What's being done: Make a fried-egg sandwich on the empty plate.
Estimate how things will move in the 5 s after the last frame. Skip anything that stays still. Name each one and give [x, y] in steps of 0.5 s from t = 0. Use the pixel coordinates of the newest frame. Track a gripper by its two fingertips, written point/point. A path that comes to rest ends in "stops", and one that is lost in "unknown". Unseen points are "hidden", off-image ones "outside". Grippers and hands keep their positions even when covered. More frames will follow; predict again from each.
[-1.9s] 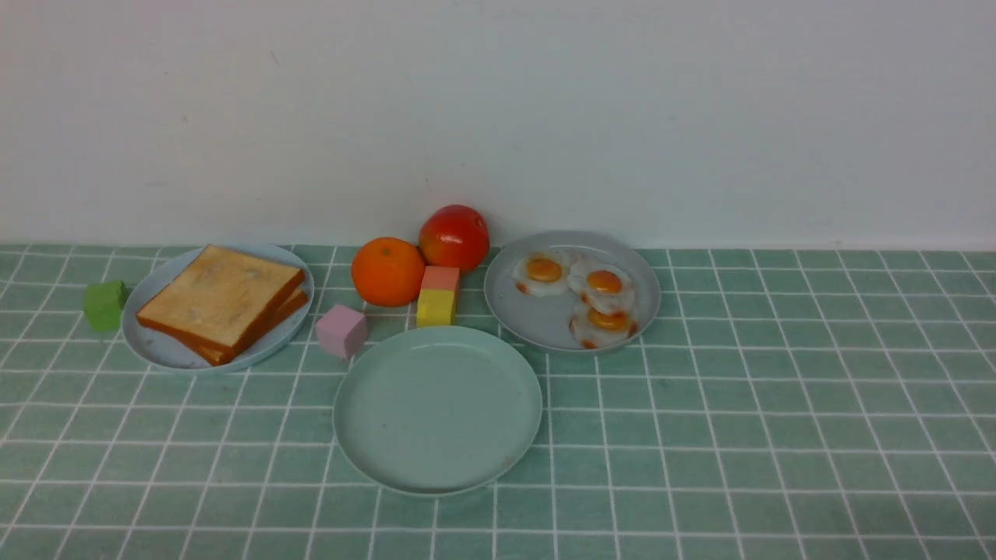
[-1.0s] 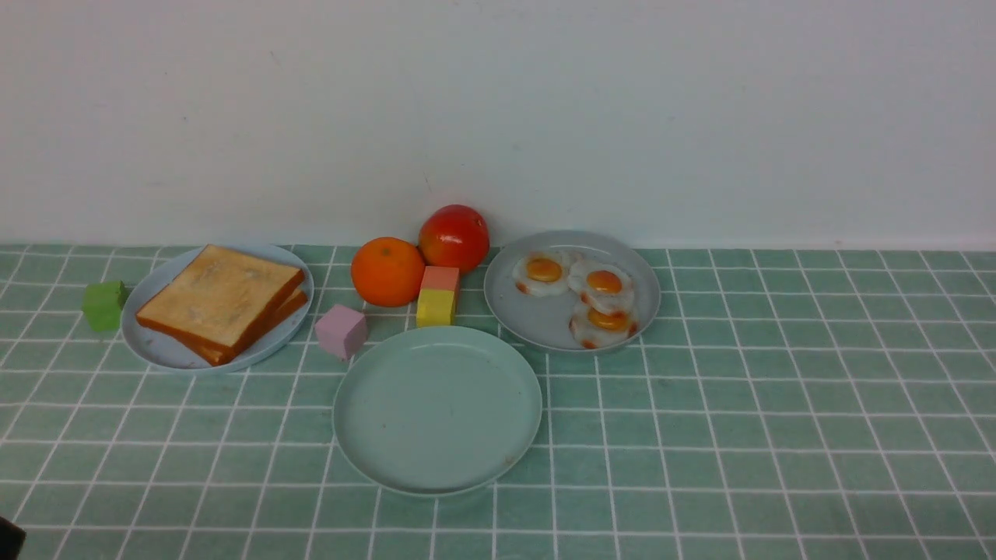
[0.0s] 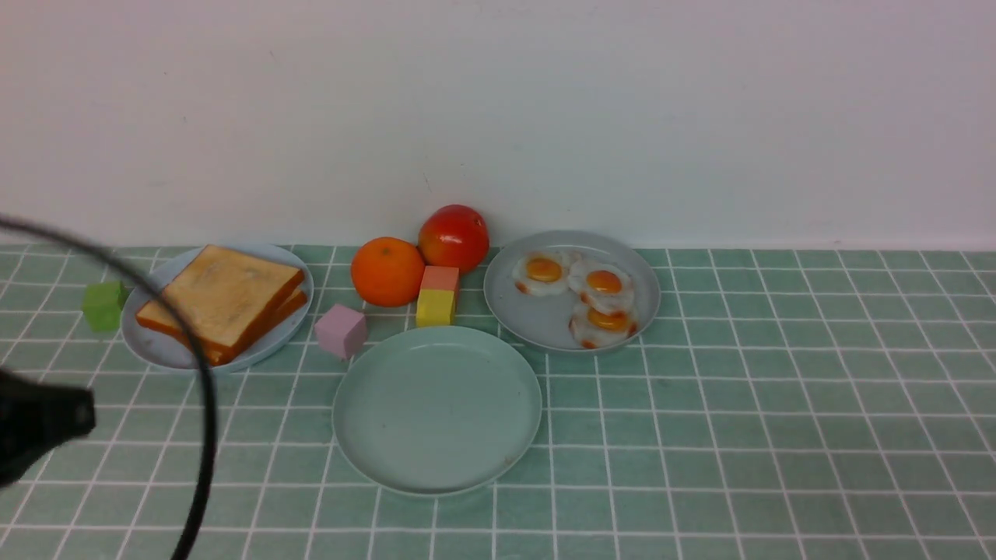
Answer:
toast slice: [221, 297] [221, 297] [221, 297] [220, 300] [212, 286] [202, 269] [301, 290] [411, 367] [442, 404] stops
robot's left gripper: [76, 413]/[76, 413] [229, 341]/[229, 341] [229, 302]/[257, 307] [230, 314]/[274, 330] [240, 319]/[255, 326] [234, 309]/[236, 310] [308, 282]/[310, 283] [464, 413]/[466, 414] [435, 399]/[466, 437] [366, 278]/[366, 278] [170, 418]/[170, 418]
robot's right gripper: outside outside outside outside outside outside outside outside outside [816, 329]/[831, 323] [649, 290]/[651, 289]

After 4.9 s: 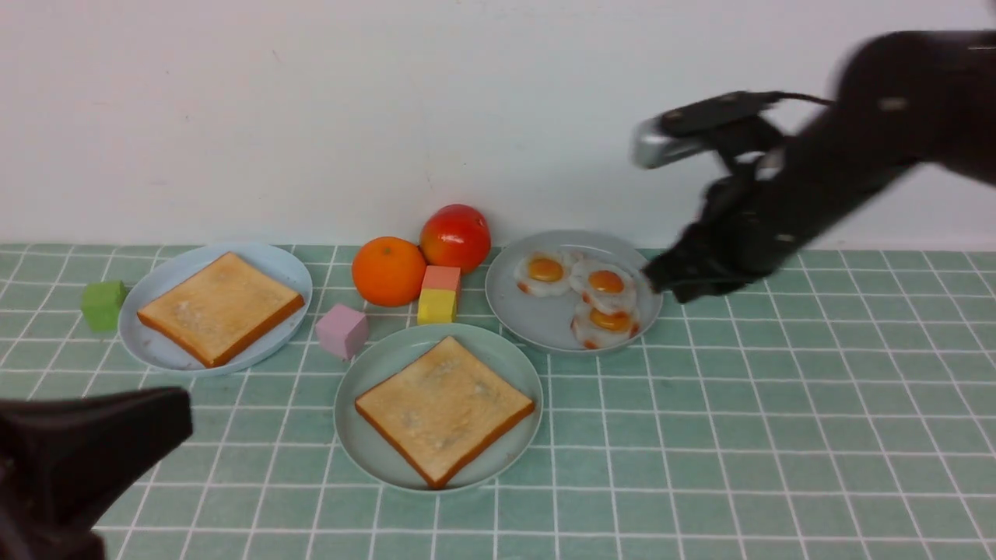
fried egg: [602, 286] [602, 286] [608, 286] [613, 282] [638, 260] [458, 367] [453, 383] [448, 398] [445, 408] stops
robot's left gripper: [181, 407]/[181, 407] [168, 417]/[168, 417] [168, 416]/[168, 416] [168, 416]/[168, 416] [158, 438]/[158, 438] [149, 439]/[149, 439] [147, 443]/[149, 443] [147, 454]/[150, 455] [271, 450]/[271, 450] [203, 311]/[203, 311] [214, 303]/[251, 320]
robot's right gripper: [674, 291]/[676, 290] [583, 287]/[624, 261] [575, 307]/[619, 274] [590, 290]/[601, 281] [622, 250]/[631, 244] [436, 356]/[446, 346] [432, 377]/[441, 368] [401, 404]/[450, 362] [611, 259]/[625, 247] [826, 367]/[826, 367] [842, 388]/[844, 387]

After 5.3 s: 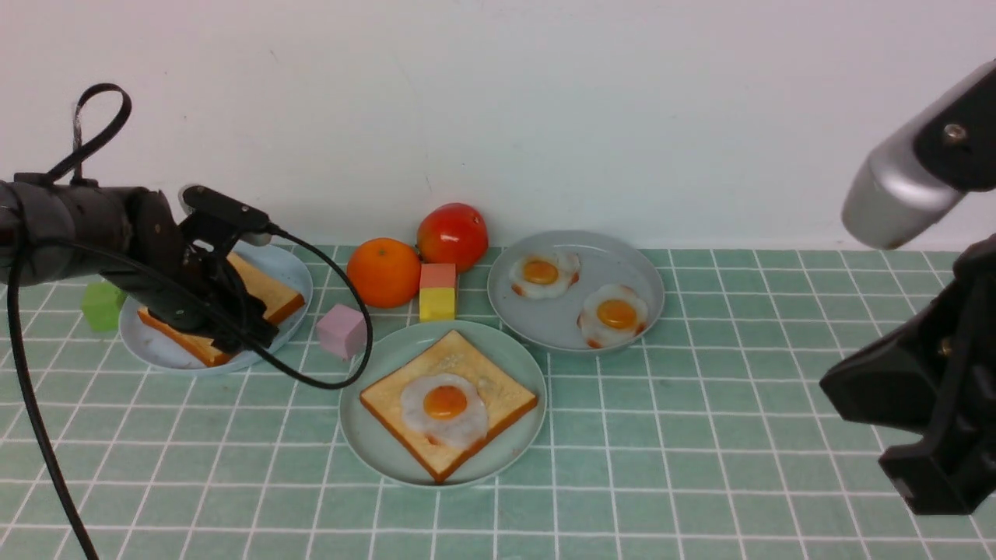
toast slice: [221, 310] [209, 295] [313, 342] [445, 404] stops
robot's left gripper: [219, 323]/[257, 342] [231, 321]/[240, 326] [317, 270]/[321, 273] [463, 425]/[467, 429] [466, 418]/[476, 429] [457, 382]/[486, 405] [273, 347]/[273, 347] [147, 536]/[147, 536] outside stops
robot's right gripper: [835, 393]/[837, 391] [830, 410]/[834, 406] [933, 357]/[937, 352] outside outside outside outside outside [928, 550]/[939, 541] outside outside

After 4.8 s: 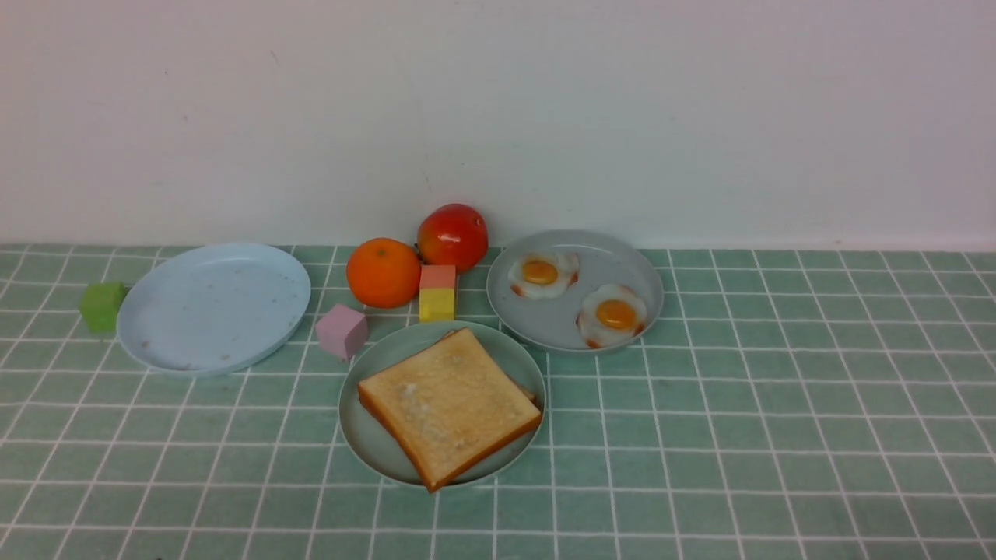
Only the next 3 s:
robot's left gripper: outside outside outside [116, 550]/[116, 550] outside stops

